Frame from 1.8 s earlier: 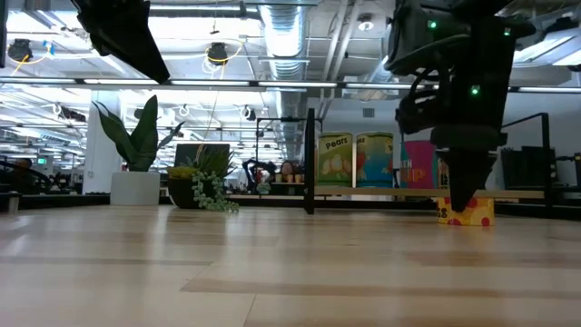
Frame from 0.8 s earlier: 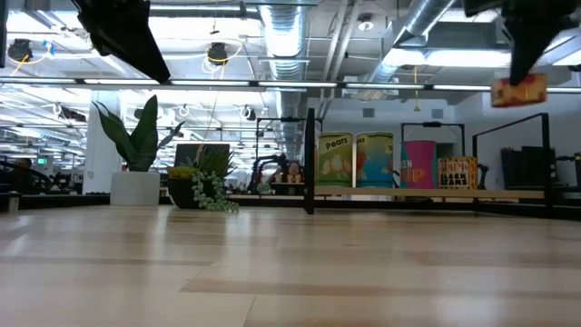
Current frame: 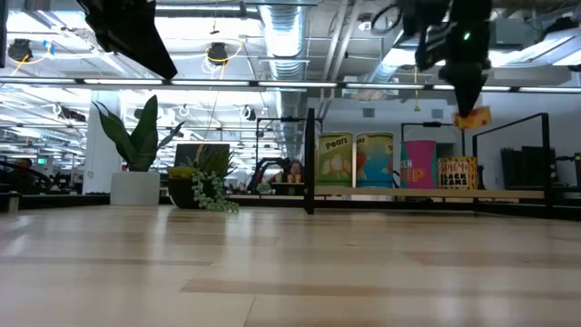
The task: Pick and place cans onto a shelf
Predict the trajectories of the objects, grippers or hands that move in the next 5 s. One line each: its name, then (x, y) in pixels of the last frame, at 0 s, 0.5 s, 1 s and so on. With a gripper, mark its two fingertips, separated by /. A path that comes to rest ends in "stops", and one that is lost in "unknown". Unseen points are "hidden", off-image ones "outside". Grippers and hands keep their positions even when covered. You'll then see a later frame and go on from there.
short yellow can with red dots: (473, 118) (479, 138) (501, 157) (501, 164) (500, 171) (498, 177) stops
robot's right gripper: (466, 115)/(466, 115) (476, 137)/(476, 137) (501, 155)/(501, 155) (502, 167)/(502, 167) (500, 172)/(499, 172) (496, 173)/(495, 171) (496, 157)/(495, 155) (502, 165)/(502, 163) (492, 167)/(492, 166) stops

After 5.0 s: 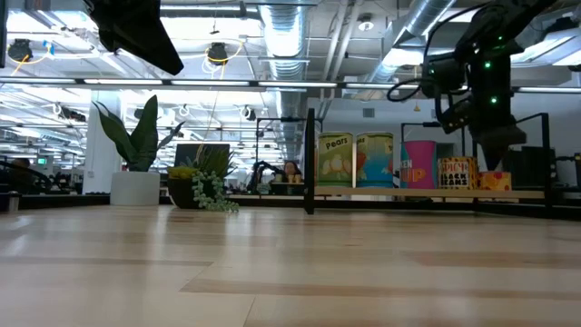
robot's right gripper: (492, 169)/(492, 169) (492, 171)/(492, 171) (494, 171)/(493, 171) (506, 178)/(506, 177) (505, 178)/(505, 178) (497, 162)/(497, 162) (439, 125)/(439, 125) (411, 147)/(411, 147) (411, 162)/(411, 162) (415, 163)/(415, 163) (407, 128)/(407, 128)

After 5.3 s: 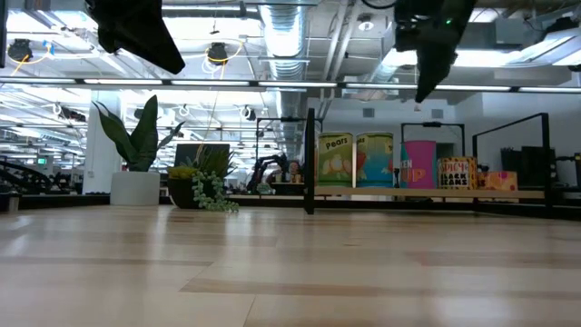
robot's right gripper: (414, 100)/(414, 100) (428, 119)/(428, 119) (425, 139)/(425, 139) (424, 140)/(424, 140) (426, 137)/(426, 137) (432, 60)/(432, 61) outside outside outside outside (451, 36)/(451, 37)

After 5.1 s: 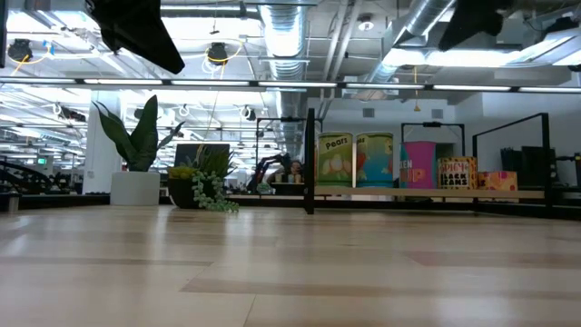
robot's right gripper: (441, 47)/(441, 48) (435, 107)/(436, 107) (437, 151)/(437, 151) (437, 146)/(438, 146) (369, 95)/(369, 95) (339, 122)/(339, 122) (334, 123)/(335, 123) (332, 121)/(333, 121) (331, 126)/(331, 126) stops

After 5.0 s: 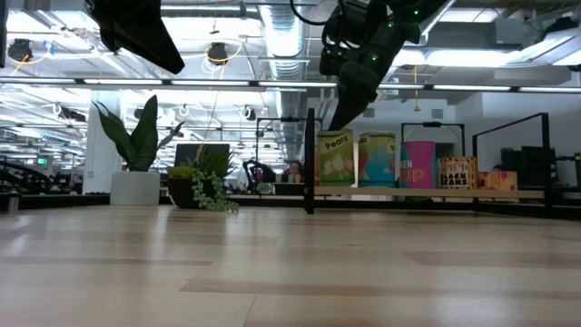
robot's right gripper: (330, 130)/(330, 130) (330, 127)/(330, 127) (338, 126)/(338, 126) (334, 123)/(334, 123) (350, 134)/(350, 134) (353, 135)/(353, 135) (350, 134)/(350, 134) (348, 146)/(348, 147) (346, 145)/(346, 145) (346, 145)/(346, 146) (352, 107)/(352, 107)

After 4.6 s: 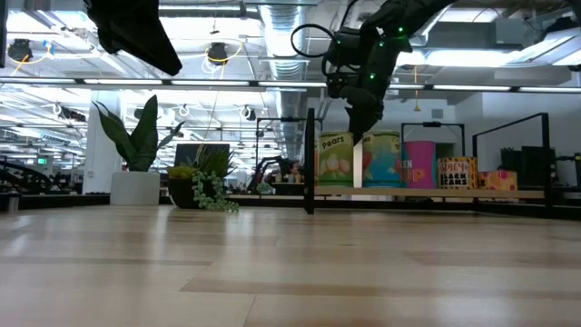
robot's right gripper: (347, 145)/(347, 145) (358, 97)/(359, 97) (406, 77)/(406, 77) (399, 132)/(399, 132) (389, 145)/(389, 145) (391, 138)/(391, 138) (440, 99)/(440, 99) (456, 70)/(457, 73) (481, 63)/(482, 66) (488, 19)/(487, 23) outside

